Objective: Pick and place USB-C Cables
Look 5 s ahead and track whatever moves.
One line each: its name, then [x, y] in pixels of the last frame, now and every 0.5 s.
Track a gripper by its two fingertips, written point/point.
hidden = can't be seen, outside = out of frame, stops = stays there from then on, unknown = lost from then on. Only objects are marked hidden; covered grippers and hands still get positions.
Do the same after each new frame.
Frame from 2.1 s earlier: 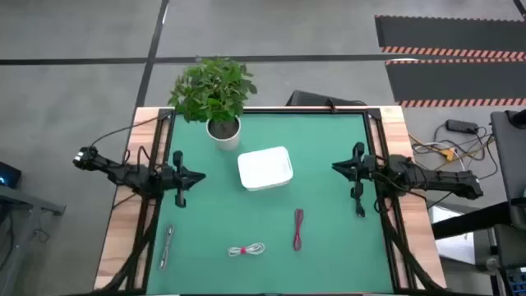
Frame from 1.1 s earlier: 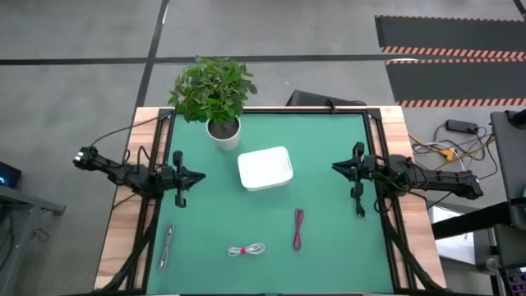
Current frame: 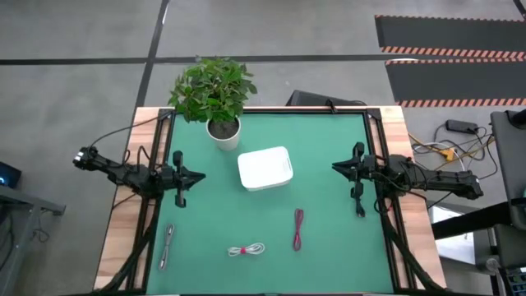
robot's right gripper: [330, 169]/[330, 168] [330, 169]/[330, 168] [332, 167]/[331, 166] [327, 166]/[327, 165] [320, 166]/[320, 165] [307, 171]/[307, 170] [302, 187]/[302, 186] [305, 203]/[305, 202] [313, 219]/[314, 218] [312, 232]/[313, 231] [304, 233]/[310, 230]

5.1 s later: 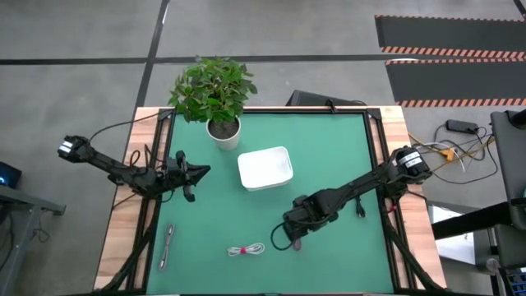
bundled red cable: [298, 229] [298, 229] [298, 229] [299, 229] [301, 228] [302, 227] [296, 222] [279, 209] [262, 196] [252, 188] [252, 181]
robot's right gripper: [301, 232]/[308, 229] [295, 227]/[304, 223] [295, 230]/[305, 226] [297, 229]/[304, 225] [300, 227]/[301, 226] [300, 226]/[301, 226] [298, 225]/[298, 224] [279, 221]/[279, 221] [256, 204]/[256, 203] [247, 188]/[247, 187] [244, 182]/[244, 181]

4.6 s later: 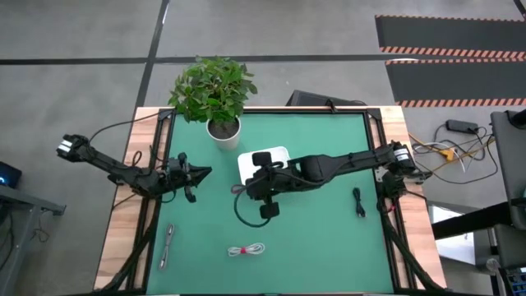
bundled red cable: [252, 187] [252, 180] [255, 171] [260, 165] [263, 164] stops
robot's right gripper: [247, 186]/[247, 185] [245, 181]/[245, 180] [255, 165]/[255, 164] [259, 163]/[259, 162] stops

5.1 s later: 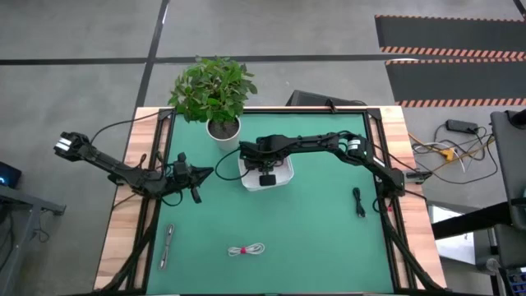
robot's left gripper: [213, 168]/[213, 168] [213, 168]/[213, 168] [213, 168]/[213, 168] [213, 168]/[213, 168] [213, 168]/[213, 168] [213, 168]/[213, 168] [213, 169]/[213, 169] [216, 174]/[216, 174] [228, 184]/[228, 184] [210, 222]/[210, 222] [178, 241]/[178, 241]
robot's right gripper: [262, 166]/[262, 165] [262, 166]/[262, 165] [262, 166]/[262, 165] [262, 166]/[262, 165] [262, 167]/[262, 163] [263, 165]/[263, 160] [261, 178]/[260, 175] [261, 200]/[260, 196] [281, 189]/[280, 185] [289, 187]/[288, 183] [295, 189]/[294, 186]

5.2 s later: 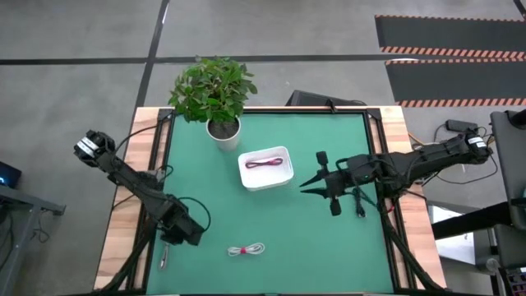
bundled gray cable: [167, 246] [167, 246] [167, 246] [167, 246] [169, 247] [175, 247] [183, 245] [213, 229] [241, 220] [267, 214] [273, 204]
robot's left gripper: [174, 244]/[174, 244] [169, 242]/[177, 244] [166, 241]/[176, 244] [163, 240]/[173, 244] [164, 240]/[173, 244] [169, 242]/[170, 242] [179, 240]/[180, 241] [216, 224]/[217, 225] [249, 217]/[249, 218] [273, 213]/[273, 214] [274, 202]/[274, 204]
robot's right gripper: [301, 190]/[300, 187] [318, 184]/[317, 181] [322, 183]/[321, 179] [322, 183]/[321, 179] [322, 183]/[321, 179] [322, 183]/[321, 179] [322, 183]/[321, 179] [321, 183]/[321, 179] [319, 183]/[319, 180] [313, 191]/[312, 187] [296, 198]/[295, 195]

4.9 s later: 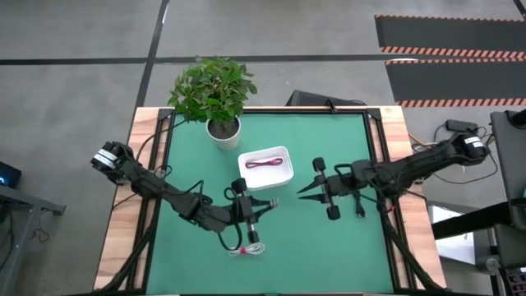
bundled gray cable: [274, 204] [273, 202] [272, 201] [271, 201] [272, 197] [273, 197] [273, 195] [268, 189] [257, 178] [255, 170] [258, 170]
robot's left gripper: [274, 203]/[274, 204] [273, 201]/[274, 203] [274, 201]/[274, 202] [273, 201]/[273, 202] [274, 195]/[274, 196] [274, 195]/[274, 196] [270, 191]/[273, 201] [257, 187]/[261, 198] [237, 173]/[242, 184] [232, 173]/[236, 184] [228, 171]/[232, 182]
robot's right gripper: [298, 197]/[297, 194] [286, 203]/[284, 194] [273, 204]/[270, 192] [277, 203]/[274, 191] [271, 207]/[268, 193] [268, 200]/[268, 198] [267, 200]/[267, 198] [272, 186]/[272, 184] [259, 175]/[258, 173] [255, 166]/[255, 164] [255, 165]/[255, 163]

